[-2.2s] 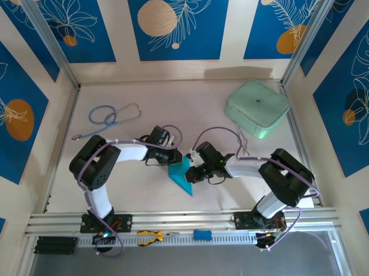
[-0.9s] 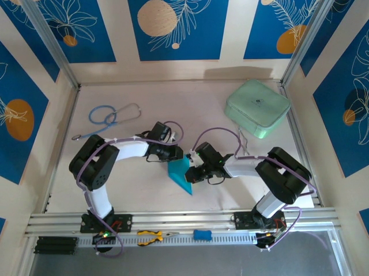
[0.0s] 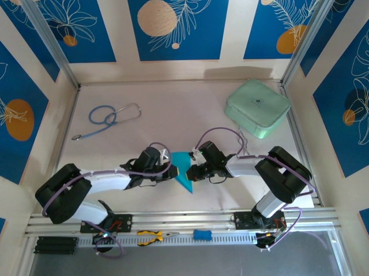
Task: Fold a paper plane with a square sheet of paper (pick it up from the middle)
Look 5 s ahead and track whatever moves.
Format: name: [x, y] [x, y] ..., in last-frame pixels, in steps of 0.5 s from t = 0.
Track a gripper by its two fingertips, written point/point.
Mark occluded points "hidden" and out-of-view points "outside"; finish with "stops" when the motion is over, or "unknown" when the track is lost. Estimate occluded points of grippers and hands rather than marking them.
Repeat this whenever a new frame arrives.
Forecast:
robot's left gripper: [178, 173]/[178, 173] [180, 175]/[181, 175] [180, 174]/[181, 173] [179, 177]/[180, 176] [179, 177]/[180, 176] [179, 177]/[180, 176] [179, 177]/[180, 176] [179, 177]/[179, 176] [179, 176]/[180, 176] [184, 175]/[185, 174] [184, 181]/[185, 181]
robot's right gripper: [188, 176]/[188, 176] [188, 176]/[188, 176] [188, 176]/[188, 176] [188, 176]/[188, 176] [185, 172]/[190, 171] [179, 184]/[180, 184] [182, 186]/[183, 185] [188, 188]/[189, 188] stops

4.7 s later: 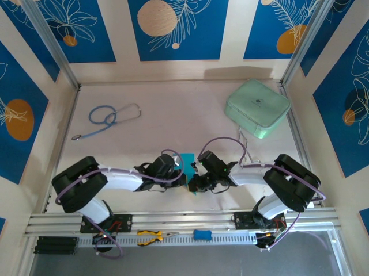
robot's left gripper: [185, 181]/[186, 181] [184, 181]/[185, 181] [184, 180]/[184, 180] [184, 180]/[184, 180] [184, 180]/[184, 180] [184, 180]/[184, 180] [183, 179]/[184, 178] [183, 178]/[184, 178] [183, 178]/[184, 178] [179, 174]/[180, 174] [172, 169]/[173, 169]
robot's right gripper: [189, 189]/[190, 189] [190, 188]/[191, 188] [190, 189]/[191, 189] [194, 192]/[195, 192] [198, 193]/[199, 193] [188, 182]/[189, 182] [187, 181]/[187, 181] [191, 182]/[191, 182] stops

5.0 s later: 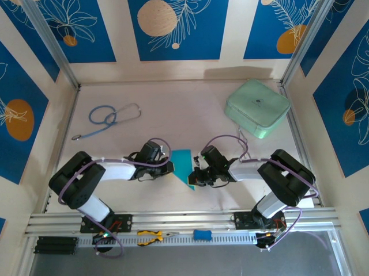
robot's left gripper: [172, 169]/[173, 169] [169, 169]/[170, 168] [163, 166]/[165, 166] [175, 171]/[176, 170] [177, 173]/[178, 173] [179, 172]/[179, 172] [177, 175]/[179, 174] [165, 170]/[172, 167] [168, 171]/[175, 167] [169, 170]/[175, 167] [173, 167]/[176, 165]
robot's right gripper: [189, 183]/[189, 183] [189, 183]/[189, 183] [189, 183]/[189, 183] [189, 183]/[190, 183] [190, 183]/[190, 183] [197, 190]/[197, 190] [201, 179]/[203, 180] [188, 170]/[194, 171] [189, 168]/[195, 169] [190, 168]/[196, 169] [193, 172]/[200, 172]

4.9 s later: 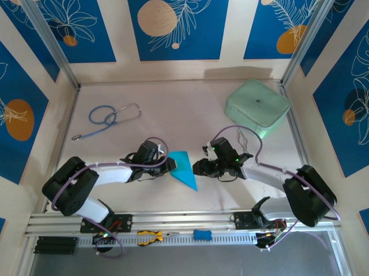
robot's left gripper: [172, 168]/[176, 166] [176, 164]/[179, 162] [176, 163]/[179, 161] [177, 163]/[179, 162] [176, 163]/[177, 162] [176, 162]/[177, 162] [168, 159]/[174, 156] [164, 158]/[170, 155] [165, 160]/[169, 158] [170, 161]/[171, 160] [177, 161]/[178, 161]
robot's right gripper: [193, 171]/[199, 172] [186, 186]/[194, 179] [185, 181]/[190, 173] [187, 178]/[191, 173] [189, 179]/[192, 175] [190, 178]/[192, 176] [189, 177]/[190, 176] [188, 175]/[189, 175] [185, 173]/[186, 173] stops

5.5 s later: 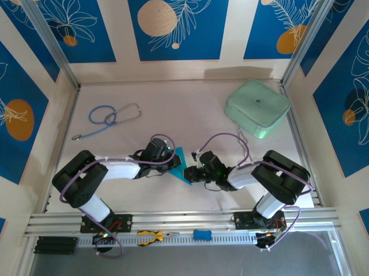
robot's right gripper: [184, 173]/[185, 173] [185, 173]/[186, 173] [185, 173]/[186, 173] [186, 173]/[186, 173] [185, 173]/[186, 173] [188, 177]/[190, 177] [190, 181]/[191, 181] [190, 182]/[191, 183] [190, 183]/[191, 184] [190, 185]/[192, 185] [192, 186]/[193, 186]

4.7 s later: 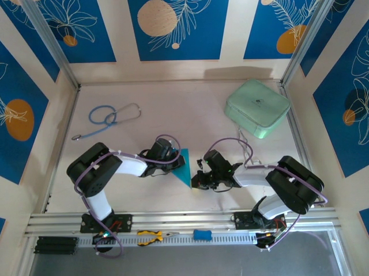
robot's right gripper: [192, 186]/[192, 186] [193, 187]/[195, 188] [188, 175]/[188, 175] [182, 175]/[182, 175] [185, 180]/[185, 180] [189, 187]/[189, 187] [194, 192]/[194, 192] [189, 173]/[190, 173] [185, 174]/[185, 174] stops

